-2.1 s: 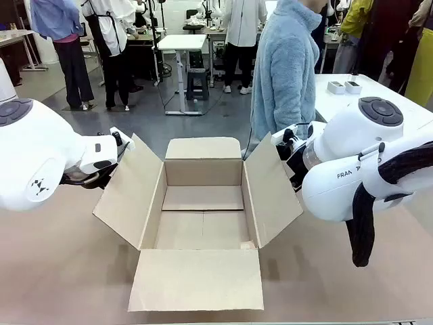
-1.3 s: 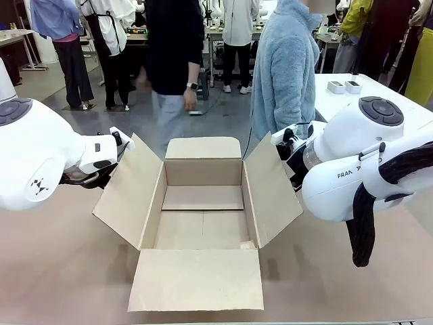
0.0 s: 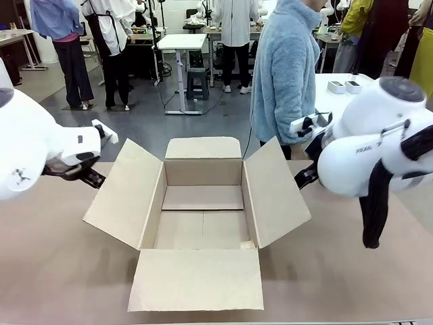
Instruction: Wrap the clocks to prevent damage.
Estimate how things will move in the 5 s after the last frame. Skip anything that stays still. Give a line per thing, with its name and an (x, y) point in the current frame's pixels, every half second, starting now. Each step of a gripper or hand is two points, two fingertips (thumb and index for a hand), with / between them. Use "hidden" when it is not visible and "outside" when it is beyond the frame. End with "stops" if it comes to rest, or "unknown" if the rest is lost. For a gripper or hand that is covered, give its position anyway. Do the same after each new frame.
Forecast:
small white clock: (336, 87) (336, 87) (336, 87) (336, 87) (336, 87) (336, 87) (336, 87) (336, 87) (341, 85) (361, 92) (376, 103)
hand on the right: outside outside outside outside outside outside (333, 78)/(340, 75) (332, 86)/(344, 82) (338, 87)/(351, 80) (355, 92)/(367, 87) (367, 104)/(383, 98)
robot's left gripper: (111, 192)/(88, 178) (78, 131)/(51, 111) (79, 108)/(53, 87) (83, 109)/(60, 89) (77, 86)/(73, 74) (44, 86)/(47, 78) (43, 88)/(45, 81) (50, 88)/(50, 85) (46, 83)/(46, 83) (44, 86)/(44, 86) (43, 87)/(43, 87)
robot's right gripper: (321, 171)/(297, 185) (332, 113)/(302, 132) (318, 99)/(288, 120) (317, 90)/(288, 110) (324, 67)/(310, 78) (348, 82)/(344, 90) (350, 85)/(346, 93) (343, 90)/(342, 92) (343, 90)/(343, 90) (346, 93)/(346, 93) (347, 93)/(347, 94)

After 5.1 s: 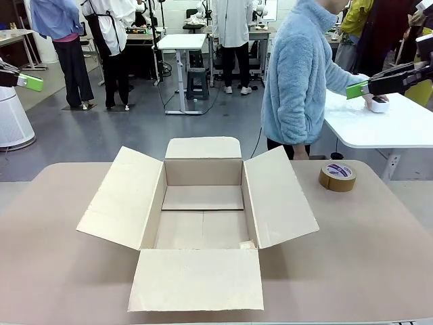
hand on the right: (369, 107)/(386, 100) (368, 100)/(388, 97) outside outside outside outside outside (359, 99)/(371, 97) (356, 97)/(365, 94) outside outside
robot's left gripper: (44, 87)/(44, 87) (67, 91)/(67, 90) (110, 128)/(110, 128) (121, 171)/(121, 170) (120, 165)/(120, 165) (124, 176)/(124, 176) (121, 188)/(121, 188) (119, 200)/(119, 200) (121, 208)/(121, 208) stops
robot's right gripper: (347, 93)/(347, 94) (315, 102)/(315, 102) (264, 153)/(264, 154) (261, 186)/(261, 186) (263, 182)/(263, 182) (272, 203)/(272, 203) (289, 200)/(289, 200) (293, 213)/(293, 213) (286, 217)/(286, 217) stops

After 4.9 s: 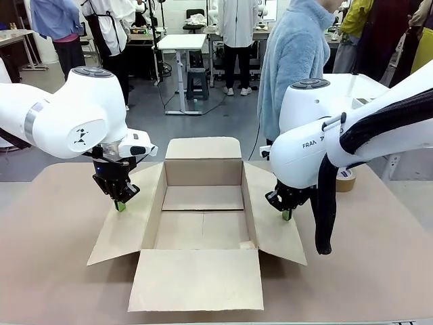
bubble wrap: hidden hidden hidden (362, 103) (362, 103) (362, 103) (362, 103) (362, 104) (362, 104) (367, 97) (368, 94)
hand on the left: outside outside outside (367, 95)/(373, 94) (376, 100)/(385, 100) outside outside outside outside outside outside
hand on the right: outside outside outside (326, 76)/(331, 72) (339, 87)/(347, 83) (343, 93)/(349, 93) (352, 85)/(357, 87) outside outside outside (351, 77)/(358, 75)

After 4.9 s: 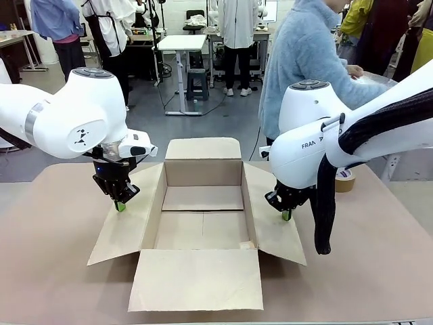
bubble wrap: (371, 91) (361, 101) stops
hand on the left: outside (382, 95)/(391, 96) outside outside outside (365, 104)/(373, 104) outside (369, 102)/(378, 101) (370, 99)/(378, 98) (366, 97)/(370, 96) (363, 97)/(368, 97)
hand on the right: (356, 77)/(363, 74) (342, 79)/(348, 77) outside outside outside outside outside outside outside outside outside

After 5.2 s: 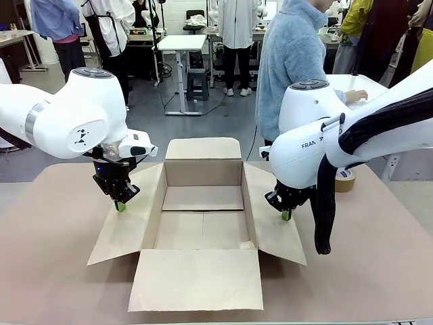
bubble wrap: (359, 104) (358, 100) (358, 96) (358, 96) (359, 101) (357, 105) (355, 105) (353, 106) (353, 106) stops
hand on the left: (362, 97)/(368, 97) (362, 100)/(369, 99) (362, 103)/(369, 101) (360, 103)/(367, 102) (362, 102)/(370, 101) (363, 102)/(370, 102) (360, 103)/(367, 105) (356, 104)/(363, 108) stops
hand on the right: outside outside (340, 85)/(350, 79) (348, 89)/(357, 83) (355, 94)/(364, 92) (353, 96)/(363, 96) (348, 97)/(359, 97) (343, 97)/(354, 97) (343, 98)/(354, 97) (343, 98)/(353, 97) (341, 98)/(349, 97)

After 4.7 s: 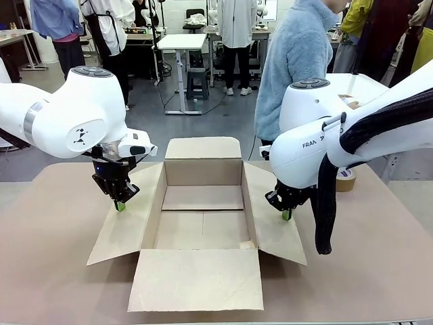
bubble wrap: (353, 106) (347, 107) hidden hidden (244, 121) (229, 101) (198, 114) (199, 178) (199, 207) stops
hand on the left: (356, 104)/(363, 108) (356, 104)/(364, 107) outside outside (233, 110)/(224, 123) (219, 92)/(206, 110) (184, 105)/(168, 127) (185, 166)/(169, 185) (186, 187)/(170, 203) (169, 169)/(160, 177) outside
hand on the right: (343, 98)/(353, 97) (339, 98)/(346, 97) outside outside (251, 107)/(264, 120) (250, 95)/(252, 108) (225, 106)/(227, 120) (210, 158)/(222, 175) (204, 174)/(217, 189) (228, 162)/(237, 170) outside

